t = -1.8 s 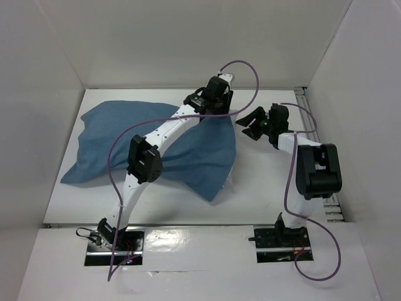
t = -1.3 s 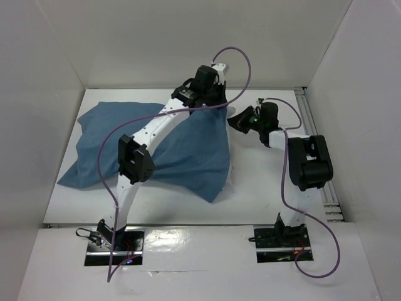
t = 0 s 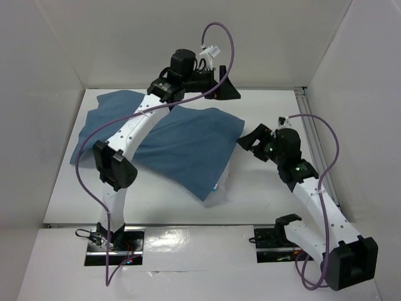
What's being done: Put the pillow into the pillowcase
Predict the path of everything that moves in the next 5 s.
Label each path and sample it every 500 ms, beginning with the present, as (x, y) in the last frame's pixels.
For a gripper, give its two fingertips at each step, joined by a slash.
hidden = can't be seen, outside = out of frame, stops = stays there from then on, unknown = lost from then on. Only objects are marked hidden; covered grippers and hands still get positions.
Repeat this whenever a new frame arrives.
blue pillowcase: (160, 139) (158, 139) (158, 139) (158, 138) (155, 136) (144, 140) (145, 168) (147, 183) (153, 167) (158, 150) (155, 144)
robot's left gripper: (228, 95)/(240, 96) (199, 169)/(215, 177) (188, 200)/(208, 207) (194, 199)/(194, 199) (215, 184)/(215, 184) (242, 148)/(242, 148) (229, 137)/(236, 141) (208, 120)/(220, 124) (158, 138)/(176, 136) (177, 117)/(177, 117) (185, 89)/(185, 89)
robot's right gripper: (238, 139)/(249, 147) (232, 172)/(241, 178) (227, 175)/(237, 182) (226, 176)/(232, 180) (208, 169)/(208, 169) (182, 131)/(182, 131) (204, 146)/(210, 148) (242, 152)/(253, 157) (206, 140)/(218, 144) (203, 120)/(203, 120) (221, 108)/(230, 107)

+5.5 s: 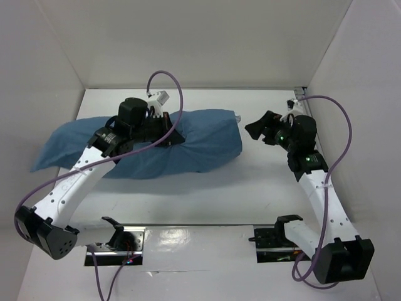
blue pillowcase: (145, 144) (144, 159) (148, 190) (153, 180) (171, 149) (170, 141) (169, 136) (169, 136) (169, 136) (169, 136) (165, 133)
white pillow: (154, 144) (152, 159) (155, 190) (159, 180) (173, 151) (172, 144) (171, 139) (171, 139) (171, 139) (171, 139) (167, 136)
robot's left gripper: (184, 139)/(184, 139) (177, 137)/(190, 142) (147, 156)/(166, 153) (166, 154)/(166, 154) (173, 119)/(173, 119) (189, 137)/(206, 141) (202, 163)/(218, 170) (203, 164)/(208, 166) (211, 164)/(211, 164) (202, 163)/(219, 169) (213, 165)/(213, 165)
robot's right gripper: (246, 126)/(260, 129) (239, 131)/(252, 135) (214, 159)/(218, 160) (217, 152)/(217, 152) (225, 134)/(225, 134) (226, 128)/(239, 134) (253, 150)/(267, 161) (248, 153)/(262, 163) (240, 151)/(255, 159) (237, 152)/(251, 159) (224, 164)/(234, 169)

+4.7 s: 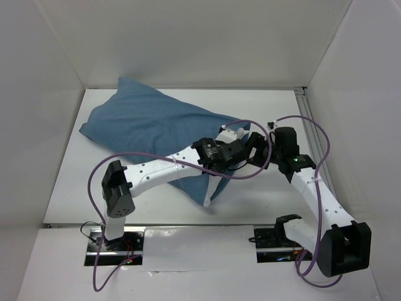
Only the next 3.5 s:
blue pillowcase: (169, 136) (162, 131) (150, 140) (139, 164) (139, 177) (141, 175) (162, 166) (189, 155)
white pillow: (171, 139) (164, 133) (160, 130) hidden hidden hidden hidden hidden
robot's left gripper: (208, 166)/(208, 166) (218, 161)/(218, 161) (231, 115)/(231, 115) (248, 149)/(248, 149) (233, 128)/(247, 130) (141, 132)/(162, 127) (142, 162)/(142, 162) (190, 128)/(190, 128)
robot's right gripper: (234, 154)/(247, 161) (210, 164)/(217, 167) (205, 113)/(205, 113) (191, 158)/(191, 158) (206, 144)/(217, 150) (221, 141)/(238, 144) (195, 163)/(195, 163) (247, 130)/(247, 130)

